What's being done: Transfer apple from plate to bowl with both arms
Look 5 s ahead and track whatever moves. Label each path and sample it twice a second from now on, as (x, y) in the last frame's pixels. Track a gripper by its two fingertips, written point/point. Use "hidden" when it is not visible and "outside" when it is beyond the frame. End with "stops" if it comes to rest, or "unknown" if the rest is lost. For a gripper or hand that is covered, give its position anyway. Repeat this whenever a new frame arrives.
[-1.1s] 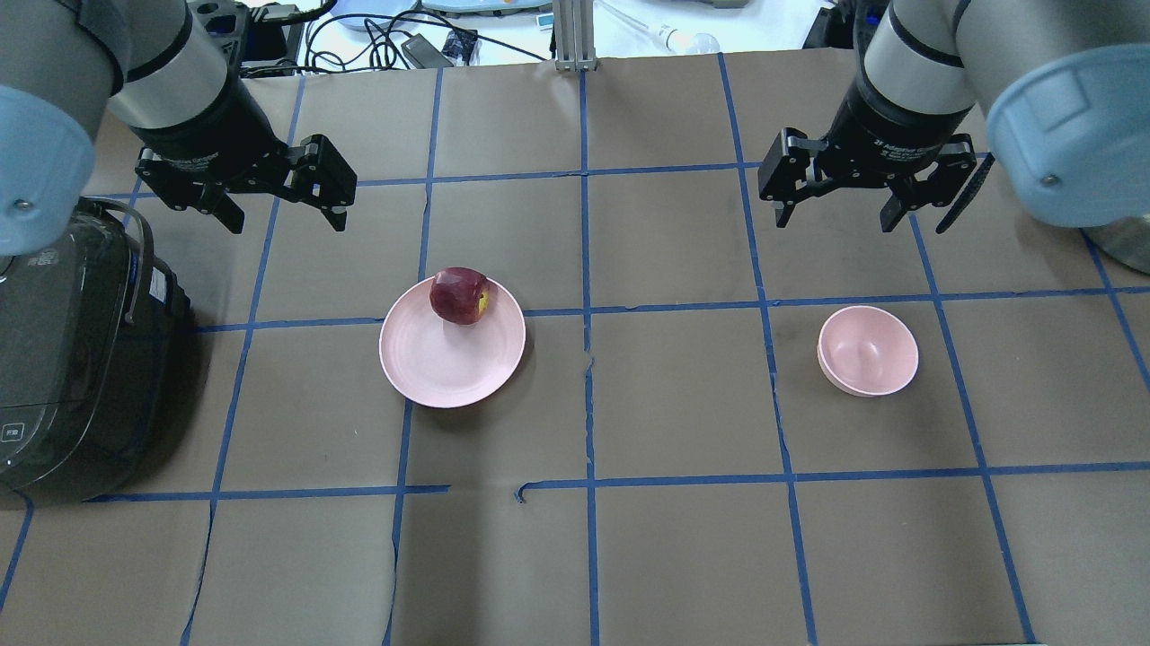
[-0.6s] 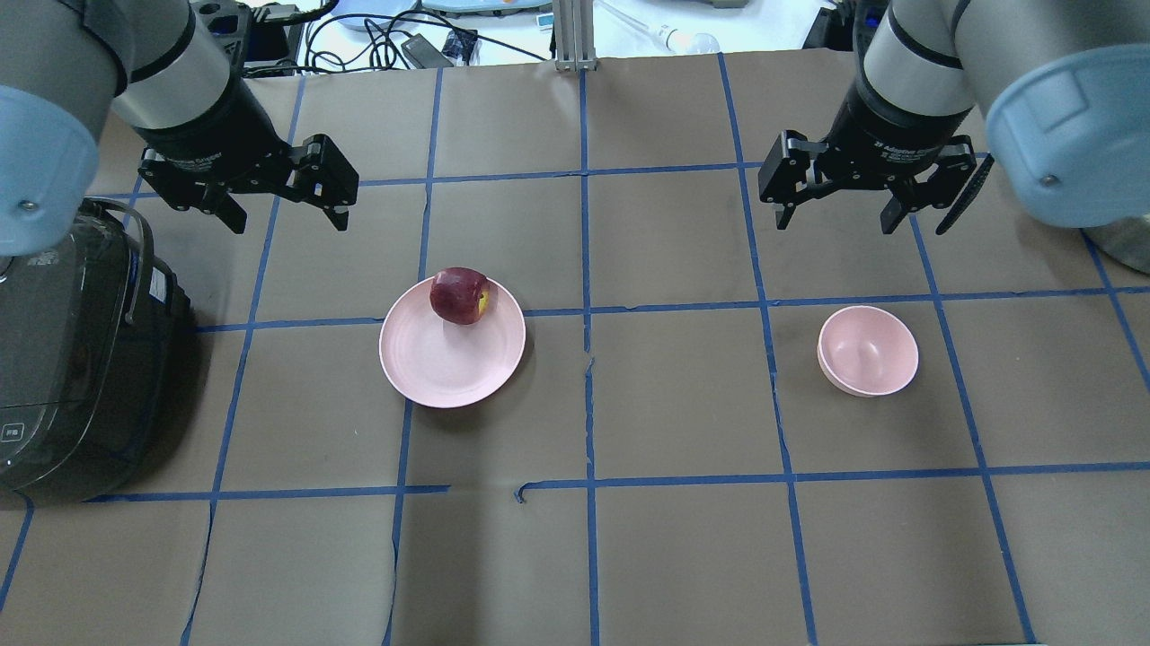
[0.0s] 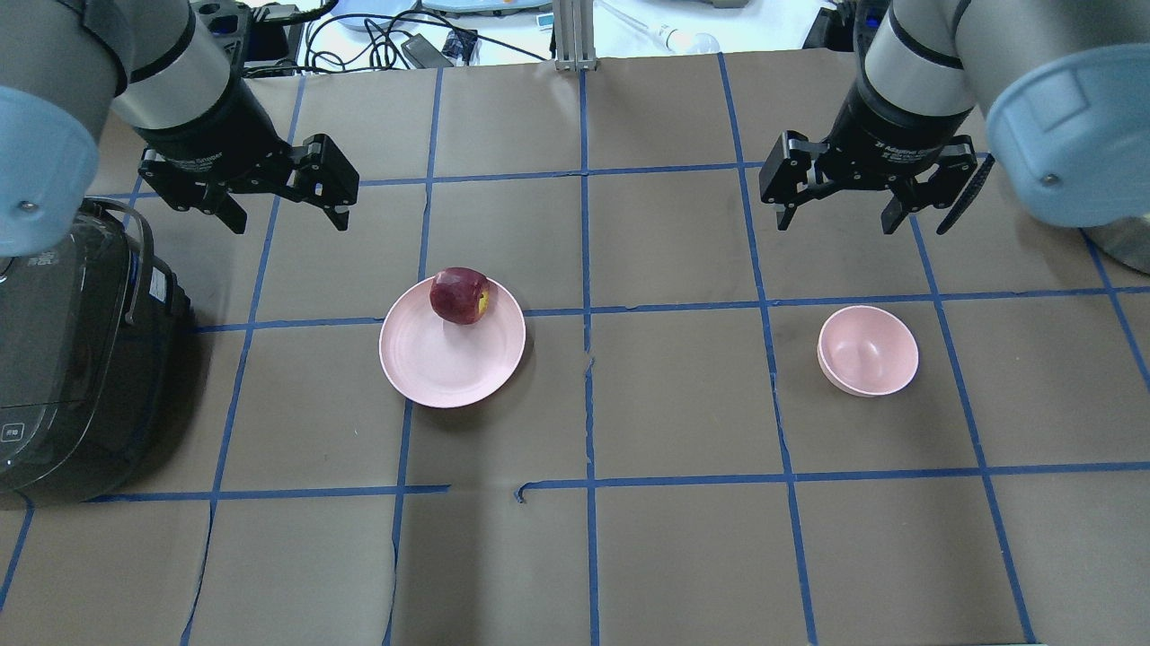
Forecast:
red apple: (460, 294) (460, 294) (460, 294) (460, 294) (460, 294) (460, 294) (460, 294) (460, 294) (460, 290) (457, 280) (446, 266)
small pink bowl: (868, 350) (868, 350) (868, 350) (868, 350) (868, 350) (868, 350) (868, 350) (868, 350) (868, 350) (858, 349) (809, 348)
robot's left gripper: (249, 227)/(342, 223) (250, 227)/(343, 223) (252, 214)/(345, 210) (253, 210)/(345, 206) (303, 210)/(389, 208) (377, 240)/(448, 238) (408, 275)/(471, 274) (430, 292)/(490, 294) (441, 288)/(488, 291) (441, 273)/(490, 277) (425, 259)/(477, 263)
robot's right gripper: (784, 221)/(880, 226) (784, 222)/(880, 227) (784, 223)/(880, 227) (784, 223)/(880, 227) (784, 225)/(879, 230) (842, 223)/(931, 226) (912, 286)/(985, 290) (886, 332)/(951, 334) (876, 355)/(928, 358) (896, 364)/(905, 365) (851, 360)/(854, 361)

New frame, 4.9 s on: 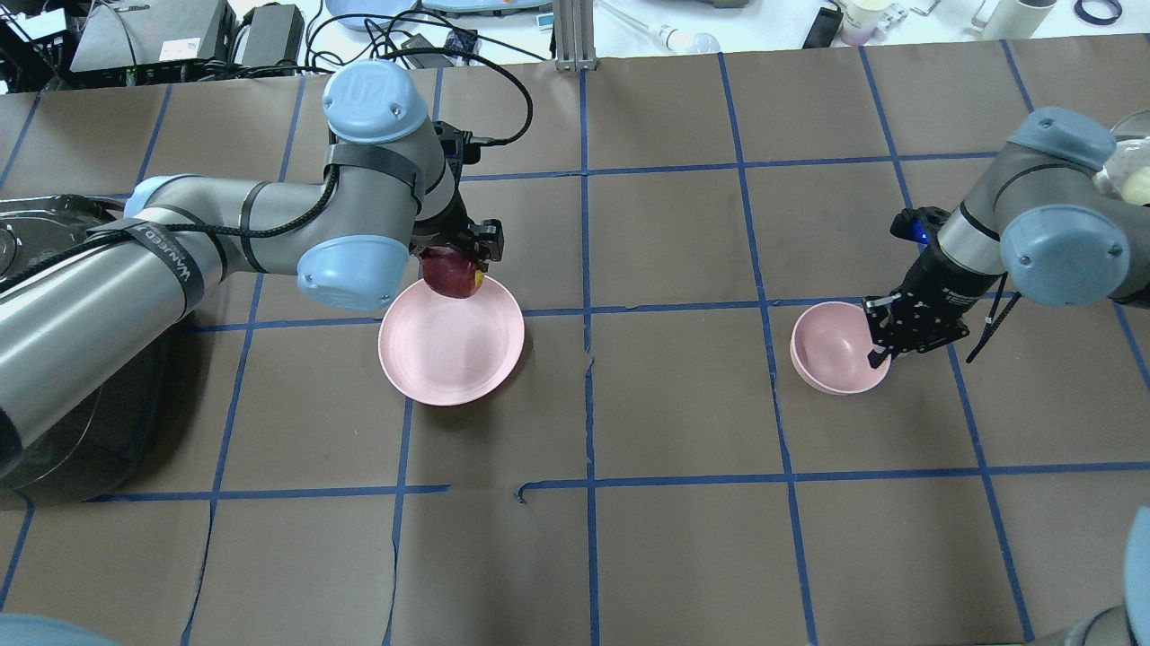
red apple: (451, 269) (438, 257) (466, 250) (525, 266) (597, 296) (683, 335) (698, 355) (701, 364) stops
small pink bowl: (839, 348) (733, 348) (694, 355) stops
robot's left gripper: (432, 263)/(483, 267) (412, 251)/(466, 255) (447, 241)/(502, 245) (496, 251)/(552, 252) (581, 288)/(639, 284) (649, 328)/(706, 318) (665, 345)/(719, 333) (667, 347)/(724, 334) (661, 337)/(730, 323) (554, 286)/(636, 280) (350, 206)/(442, 203)
robot's right gripper: (873, 362)/(876, 363) (764, 363)/(767, 364) (727, 368)/(738, 371) (718, 332)/(772, 345) (814, 237)/(888, 246) (866, 211)/(946, 223) (889, 221)/(972, 230) (897, 223)/(982, 230) (898, 215)/(983, 222) (893, 199)/(980, 206) (838, 178)/(930, 177)

